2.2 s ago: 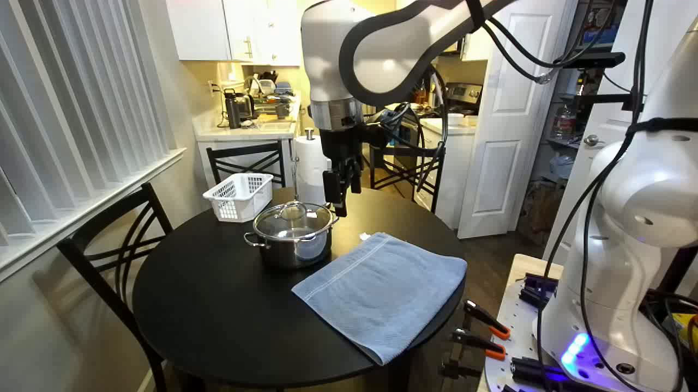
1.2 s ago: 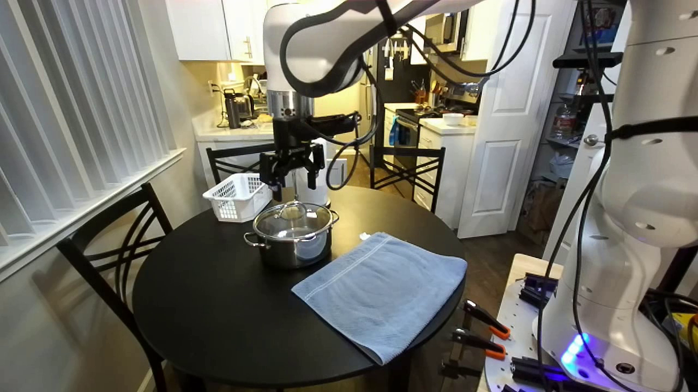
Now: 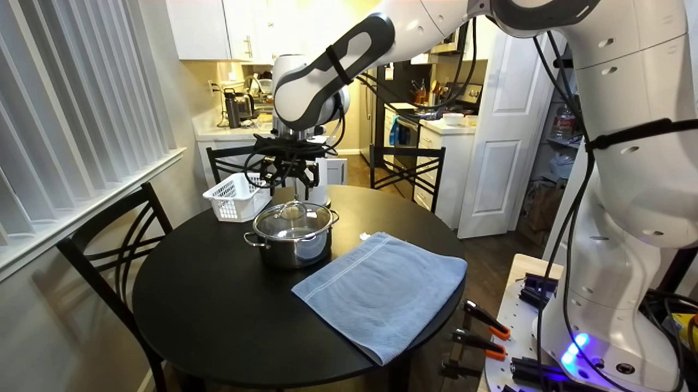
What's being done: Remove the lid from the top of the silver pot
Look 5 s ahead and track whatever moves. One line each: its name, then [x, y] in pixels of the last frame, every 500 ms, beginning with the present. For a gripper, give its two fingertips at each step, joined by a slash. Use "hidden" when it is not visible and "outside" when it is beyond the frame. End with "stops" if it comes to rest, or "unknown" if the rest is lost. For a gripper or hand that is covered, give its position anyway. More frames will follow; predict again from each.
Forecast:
gripper: [306, 198]/[274, 195] [303, 199]/[273, 194] [285, 200]/[262, 189] [286, 195]/[273, 181] [286, 199]/[284, 185] [292, 206]/[296, 193] [294, 214]/[295, 201] [285, 209]/[285, 197] [287, 210]/[287, 198] [289, 210]/[288, 201] [289, 208]/[288, 205]

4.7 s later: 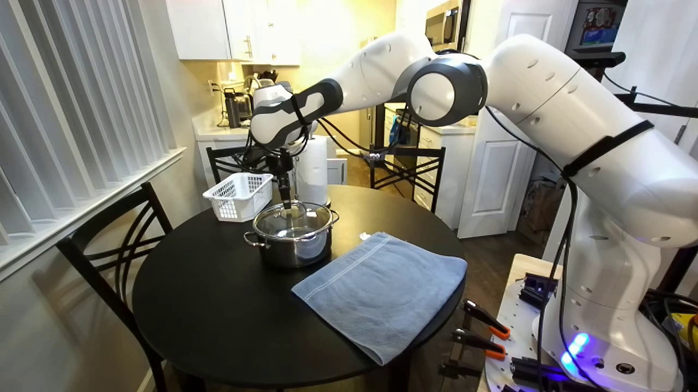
glass pot lid: [292, 220] [292, 217] [291, 207] [289, 205] [291, 218] [318, 235] [342, 247] [348, 248] [355, 249] [371, 265] [376, 278]
gripper: [288, 208]/[288, 203] [289, 207]/[289, 205] [287, 193]/[287, 191] [287, 189]/[286, 187] [288, 205]/[288, 202] [312, 219]/[311, 216] [346, 237]/[344, 233] [355, 244]/[353, 241] [358, 233]/[355, 229] [377, 251]/[374, 248] [377, 263]/[374, 260]

